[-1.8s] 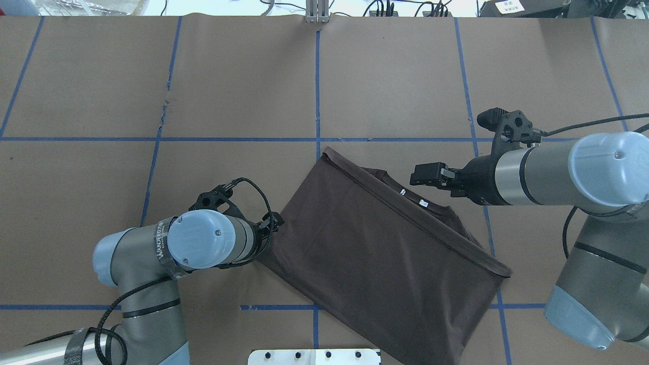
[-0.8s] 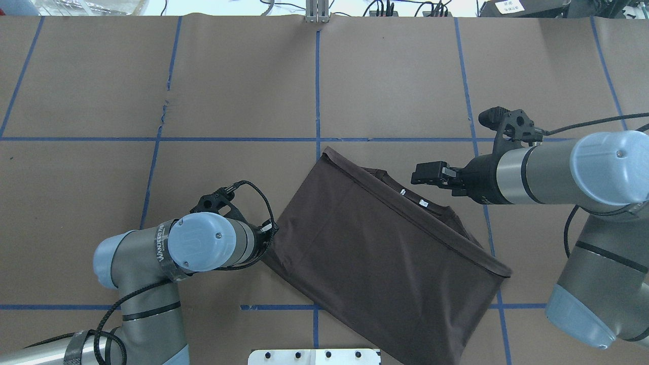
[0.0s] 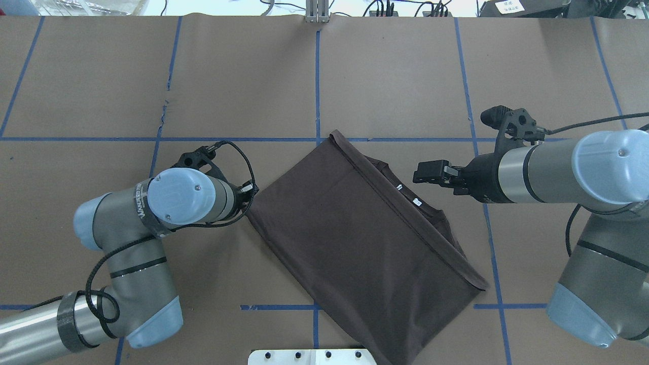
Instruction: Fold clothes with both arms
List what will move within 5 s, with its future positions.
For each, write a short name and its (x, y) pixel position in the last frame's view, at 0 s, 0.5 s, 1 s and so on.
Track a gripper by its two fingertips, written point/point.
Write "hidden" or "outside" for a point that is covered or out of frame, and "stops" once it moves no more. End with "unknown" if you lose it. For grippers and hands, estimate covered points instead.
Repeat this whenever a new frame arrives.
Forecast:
dark brown T-shirt: (363, 248) (344, 226) (324, 203) (311, 186) (307, 179) stops
robot's left gripper: (241, 203)/(242, 203) (224, 144)/(224, 144) (250, 99)/(250, 98) (259, 83)/(259, 82) (249, 80)/(253, 79) (248, 77)/(273, 68) (236, 91)/(269, 80) (223, 98)/(258, 88) (220, 100)/(255, 90) stops
robot's right gripper: (416, 178)/(453, 189) (415, 177)/(453, 189) (416, 177)/(453, 189) (416, 178)/(453, 189) (415, 178)/(452, 189) (416, 182)/(454, 192) (394, 193)/(435, 195) (360, 230)/(399, 223) (354, 252)/(393, 242) (350, 259)/(388, 250) (354, 265)/(392, 256)

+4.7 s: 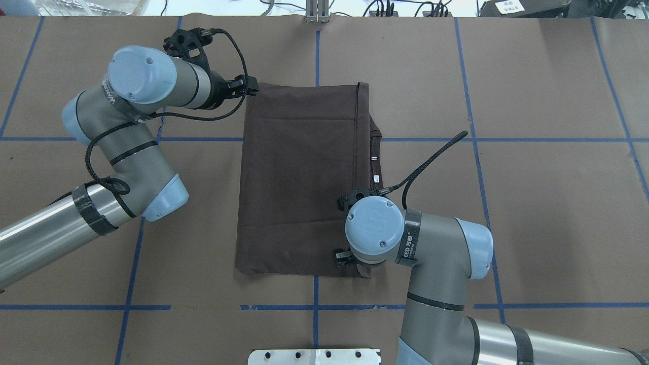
robot's left gripper: (218, 101)/(253, 91) (218, 101)/(252, 92) (218, 101)/(253, 91) (219, 101)/(253, 91) (219, 101)/(254, 91) (221, 106)/(255, 96) (214, 175)/(245, 154) (226, 251)/(256, 225) (230, 270)/(260, 245) (231, 269)/(258, 247) (238, 265)/(255, 251)
robot's right gripper: (351, 261)/(389, 252) (356, 266)/(394, 257) (362, 267)/(400, 258) (371, 261)/(409, 253) (392, 250)/(431, 242) (388, 231)/(428, 224) (366, 214)/(407, 208) (361, 217)/(400, 211) (362, 215)/(402, 211) stops

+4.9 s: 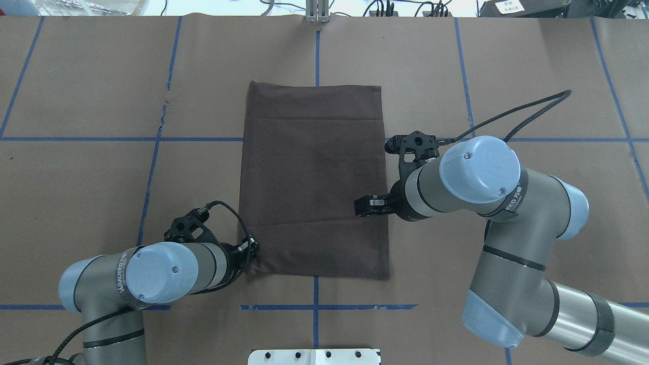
robot's left gripper: (237, 266)/(256, 250) (248, 258)/(249, 258) stops
robot's right gripper: (363, 212)/(403, 210) (364, 212)/(404, 210) (360, 220)/(400, 229) (359, 242)/(396, 259) (358, 250)/(394, 266) (358, 248)/(394, 264) (364, 251)/(399, 267) (367, 257)/(395, 270) (367, 259)/(394, 271) (366, 260)/(388, 269) (371, 262)/(379, 266)

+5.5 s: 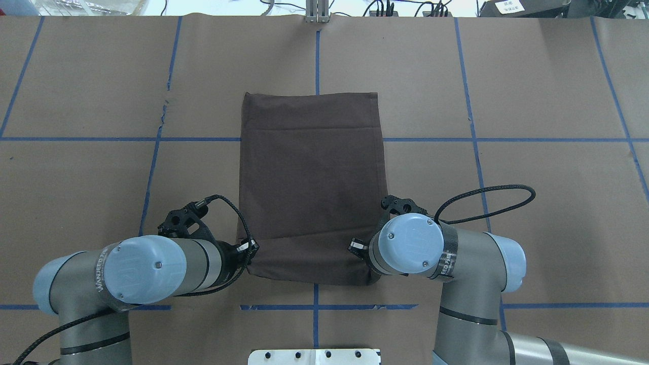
robot's left gripper: (247, 260)/(248, 259) (247, 260)/(247, 259) (247, 261)/(248, 260) (247, 260)/(248, 260) (247, 260)/(248, 259) (247, 259)/(247, 258) (247, 258)/(247, 258) (247, 259)/(247, 258) (247, 259)/(248, 259) (254, 283)/(254, 283) (257, 297)/(257, 296)
robot's right gripper: (373, 260)/(373, 260) (373, 261)/(374, 261) (369, 264)/(373, 266) (356, 260)/(385, 272) (350, 259)/(386, 274) (350, 259)/(385, 274) (357, 263)/(374, 270) (363, 266)/(365, 267) (361, 263)/(363, 264) (359, 280)/(361, 281) (360, 277)/(362, 278)

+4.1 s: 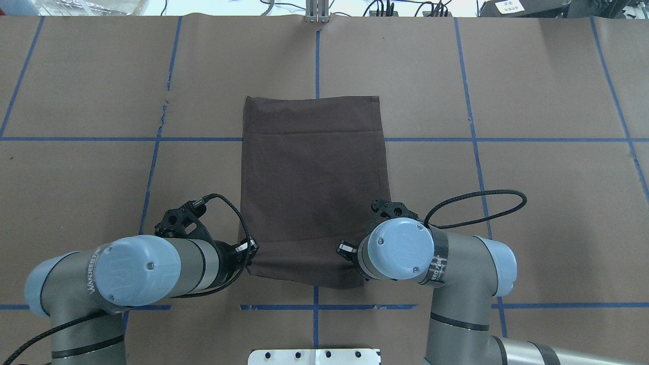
dark brown T-shirt: (314, 191) (314, 193) (313, 196) (314, 189) (315, 177) stops
robot's left gripper: (248, 260)/(248, 260) (256, 294)/(256, 294) (256, 282)/(257, 281) (253, 203)/(253, 203) (249, 139)/(256, 135) (208, 96)/(240, 85) (182, 94)/(218, 86) (68, 67)/(109, 72) outside outside outside
robot's right gripper: (361, 263)/(363, 264) (359, 287)/(361, 288) (361, 261)/(364, 263) (364, 200)/(366, 201) (357, 149)/(360, 150) (361, 97)/(390, 111) (391, 76)/(427, 85) (514, 68)/(554, 65) (643, 108)/outside outside outside

